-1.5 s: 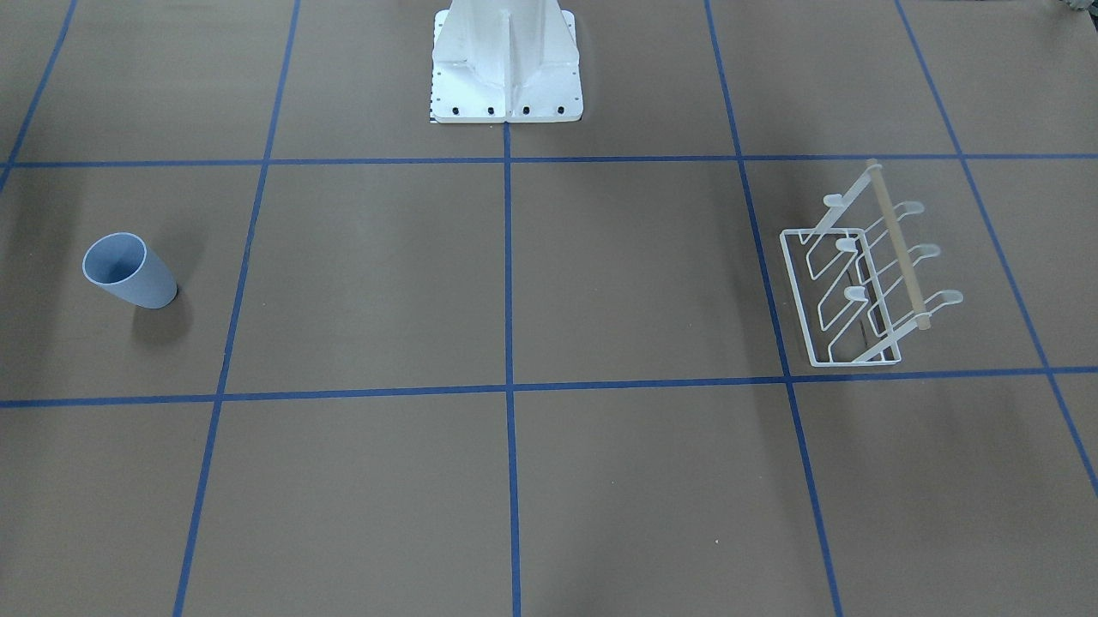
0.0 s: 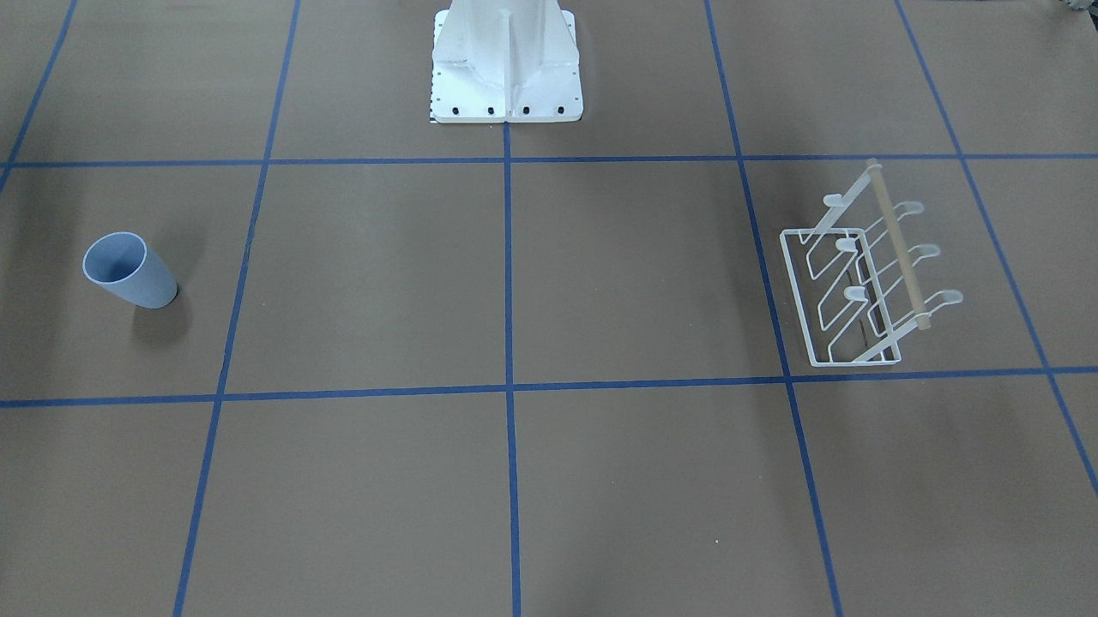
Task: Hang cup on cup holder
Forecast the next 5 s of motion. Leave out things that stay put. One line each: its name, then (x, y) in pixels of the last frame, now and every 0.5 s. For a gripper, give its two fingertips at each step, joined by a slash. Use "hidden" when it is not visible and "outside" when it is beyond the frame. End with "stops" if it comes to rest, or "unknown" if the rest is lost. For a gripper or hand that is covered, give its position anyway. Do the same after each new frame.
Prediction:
light blue cup: (130, 271) (130, 271) (130, 271) (130, 271) (130, 271) (130, 271) (130, 271) (130, 271) (130, 271) (137, 263) (149, 255)
robot's right gripper: outside outside outside outside (20, 290)/outside (70, 283)/outside (92, 262)/(25, 280) (117, 259)/(53, 276) (120, 262)/(60, 276) (107, 269)/(95, 273) (112, 261)/(109, 262)

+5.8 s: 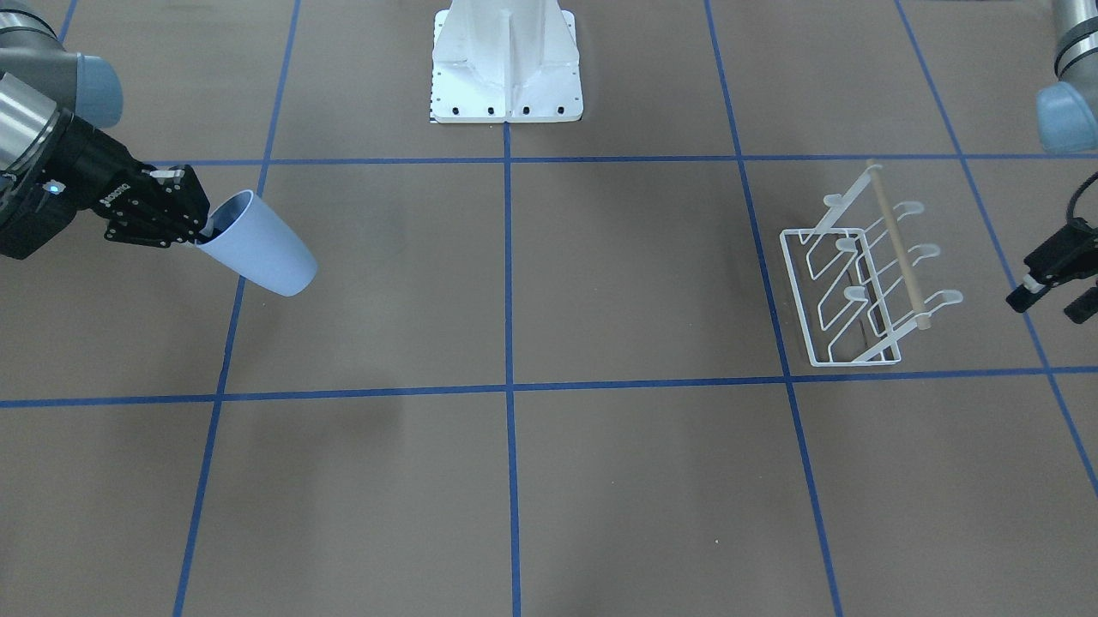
light blue cup: (256, 243) (308, 143) (357, 50) hidden hidden hidden hidden hidden hidden hidden hidden
robot's left gripper: (1070, 321)/(1014, 309) (963, 281)/(933, 249) (796, 169)/(785, 114) (578, 25)/outside outside outside outside outside outside stops
robot's right gripper: (230, 249)/(227, 251) (297, 171)/(296, 174) (353, 68)/(353, 72) outside/(421, 2) outside outside outside stops

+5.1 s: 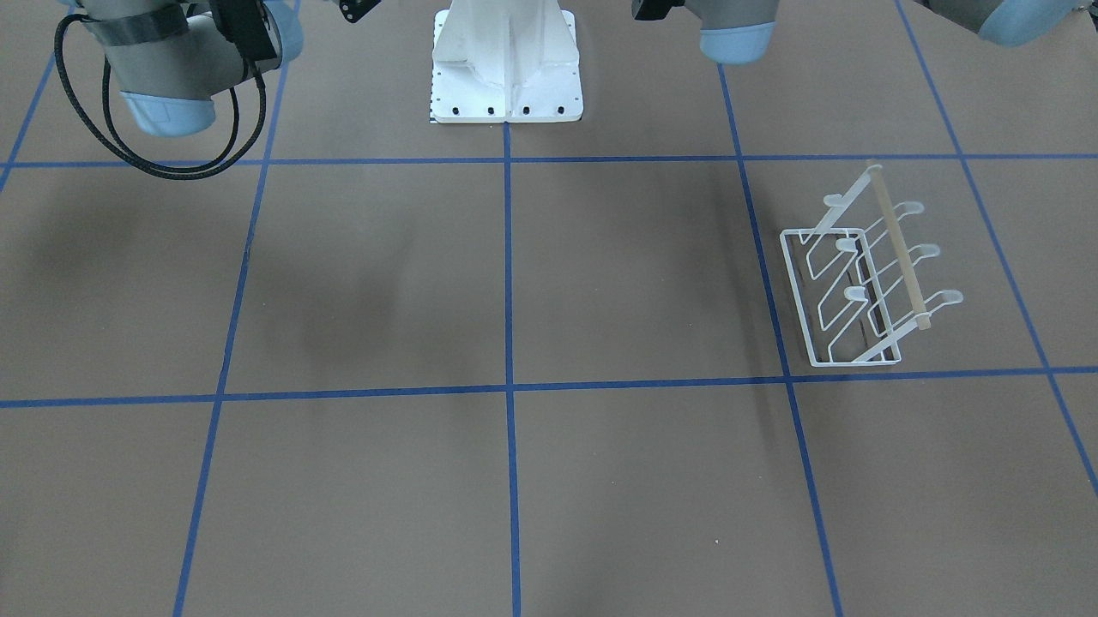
light blue cup: hidden hidden hidden hidden (492, 0) (524, 57) (615, 147) (728, 187) (822, 203) (860, 228) (873, 272)
robot's left gripper: outside outside outside outside outside (573, 83)/(560, 36) (651, 153)/(619, 117) (787, 165)/(735, 145) (892, 175)/(832, 174) (894, 206)/(837, 211) (912, 251)/(855, 259)
robot's right gripper: outside outside outside outside/(388, 15) (236, 57)/(243, 131) (30, 255)/(6, 305) outside outside outside outside outside

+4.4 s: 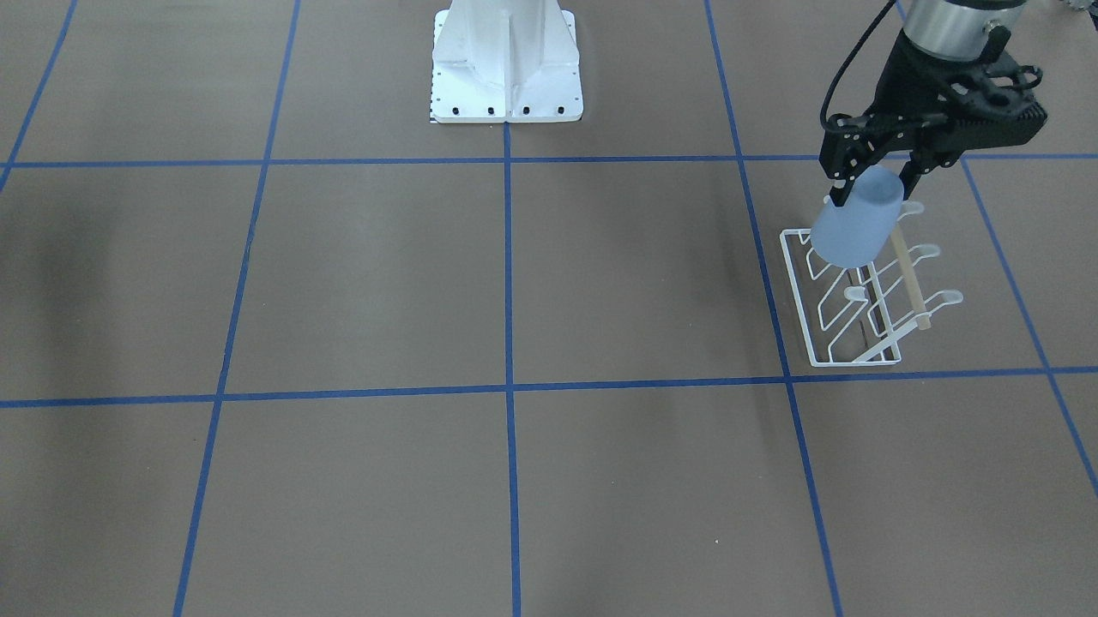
light blue cup: (858, 219) (870, 263) (873, 284) (869, 292) (867, 298) (871, 295) (861, 303) (850, 310) (842, 312) (835, 309) (832, 308)
robot's left gripper: (896, 197)/(838, 202) (907, 243)/(850, 251) (916, 284)/(861, 291) (908, 287)/(854, 292) (907, 280)/(854, 286) (910, 280)/(857, 286) (909, 283)/(857, 289) (918, 296)/(854, 302) (956, 294)/(885, 298) (1086, 296)/(1006, 299) outside

